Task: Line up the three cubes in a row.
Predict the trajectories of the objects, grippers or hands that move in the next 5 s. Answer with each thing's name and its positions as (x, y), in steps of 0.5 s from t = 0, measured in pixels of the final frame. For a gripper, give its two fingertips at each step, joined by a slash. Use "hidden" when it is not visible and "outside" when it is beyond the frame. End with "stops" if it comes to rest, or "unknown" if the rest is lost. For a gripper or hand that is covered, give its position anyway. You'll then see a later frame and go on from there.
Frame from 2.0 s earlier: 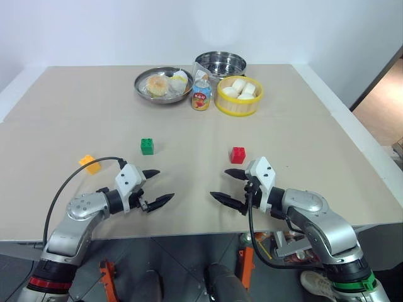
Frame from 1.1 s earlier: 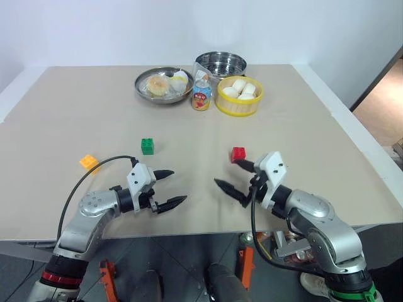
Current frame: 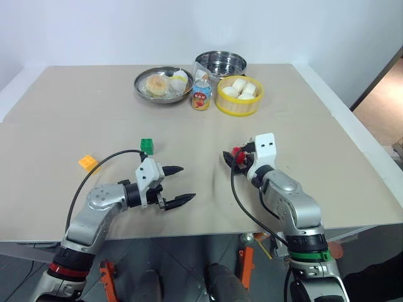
red cube: (238, 155) (240, 156) (220, 155) (204, 170) (203, 176) (203, 178) (206, 181) stops
left gripper: (184, 169)/(196, 194) (183, 169)/(195, 194) (178, 173)/(191, 199) (167, 171)/(180, 196) (169, 173)/(181, 198) (170, 174)/(182, 201) (168, 174)/(181, 201) (130, 148)/(155, 160) (128, 150)/(154, 152) (132, 148)/(157, 150) (139, 146)/(159, 147)
right gripper: (243, 145)/(223, 151) (244, 147)/(230, 151) (215, 147)/(207, 156) (196, 162)/(192, 175) (193, 171)/(193, 183) (193, 173)/(194, 186) (192, 156)/(193, 182) (190, 142)/(183, 170) (193, 135)/(183, 163) (193, 134)/(183, 162) (195, 138)/(185, 166)

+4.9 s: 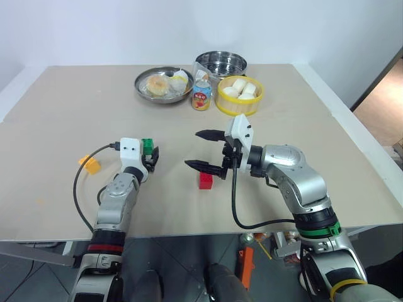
green cube: (147, 147) (156, 152) (176, 181) stops
yellow cube: (89, 164) (89, 164) (89, 164) (89, 164) (89, 164) (89, 164) (89, 164) (89, 164) (89, 164) (115, 169) (144, 180)
left gripper: (137, 145)/(157, 146) (146, 151)/(164, 154) (172, 176)/(182, 187) (174, 174)/(181, 187) (175, 172)/(179, 192) (155, 164)/(167, 187) (102, 153)/(126, 166) (80, 152)/(105, 161) (81, 159)/(101, 166) (110, 166)/(125, 175) (141, 175)/(152, 188)
right gripper: (195, 134)/(184, 162) (199, 154)/(189, 181) (203, 159)/(193, 186) (207, 159)/(196, 187) (208, 159)/(196, 187) (204, 158)/(194, 187) (198, 157)/(191, 186) (197, 157)/(191, 185) (200, 157)/(193, 185) (203, 159)/(195, 187) (205, 160)/(197, 189)

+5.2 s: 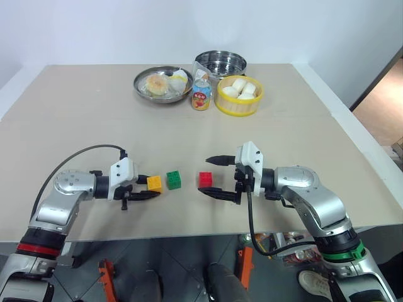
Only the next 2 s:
yellow cube: (154, 184) (142, 183) stops
left gripper: (153, 179)/(161, 193) (140, 177)/(148, 191) (141, 178)/(148, 195) (141, 169)/(147, 195) (131, 137)/(147, 157)
right gripper: (205, 160)/(197, 189) (207, 160)/(198, 188) (207, 160)/(198, 189) (207, 156)/(197, 184) (210, 136)/(196, 158)

